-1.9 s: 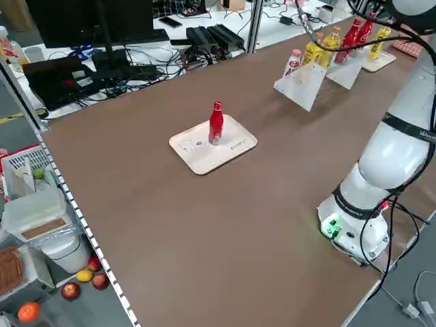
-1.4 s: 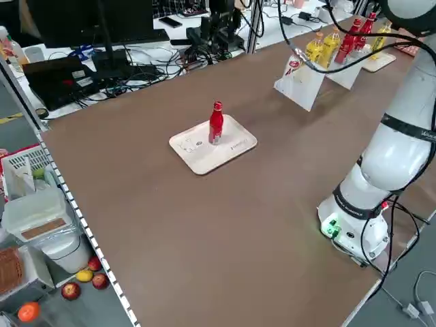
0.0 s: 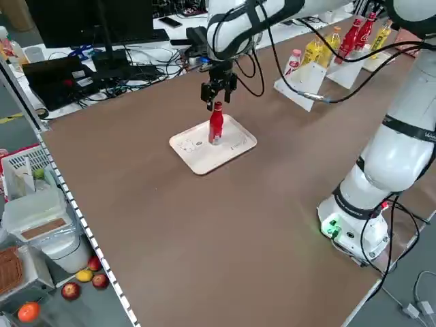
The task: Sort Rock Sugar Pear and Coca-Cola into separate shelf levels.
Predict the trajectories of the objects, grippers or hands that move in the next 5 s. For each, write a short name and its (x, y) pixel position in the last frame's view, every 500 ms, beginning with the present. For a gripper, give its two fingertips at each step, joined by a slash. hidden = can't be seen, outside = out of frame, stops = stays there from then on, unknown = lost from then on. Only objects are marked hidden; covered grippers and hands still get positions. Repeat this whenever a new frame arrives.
red Coca-Cola bottle: (216, 125) (216, 125) (217, 114) (217, 103) (242, 72) (279, 42) (312, 32) (323, 33) (329, 37) (330, 42) (330, 46)
black robot gripper: (210, 110)/(228, 102) (212, 114)/(225, 108) (213, 101)/(225, 96) (215, 88)/(224, 84) (242, 53)/(249, 51) (282, 20)/(289, 18) (316, 9)/(324, 8) (327, 12)/(334, 11) (332, 19)/(339, 18) (333, 24)/(340, 22) (333, 29)/(340, 27)

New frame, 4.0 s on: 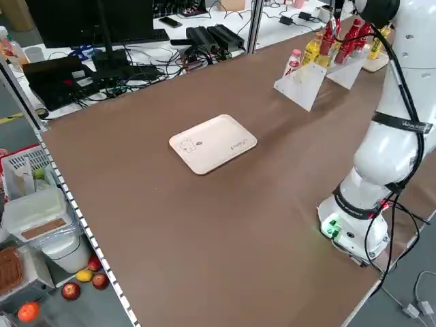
red Coca-Cola bottle: (329, 37) (330, 42) (330, 46) (328, 48) (326, 49) (330, 48) stops
yellow pear drink bottle: (379, 41) (379, 41) (379, 41) (379, 41) hidden hidden hidden hidden hidden hidden (341, 39)
black robot gripper: (332, 19)/(339, 18) (333, 24)/(340, 22) (333, 29)/(340, 27) (330, 32)/(336, 31) (328, 33)/(335, 32) (327, 24)/(334, 22) outside outside outside outside (348, 21)/(354, 19)

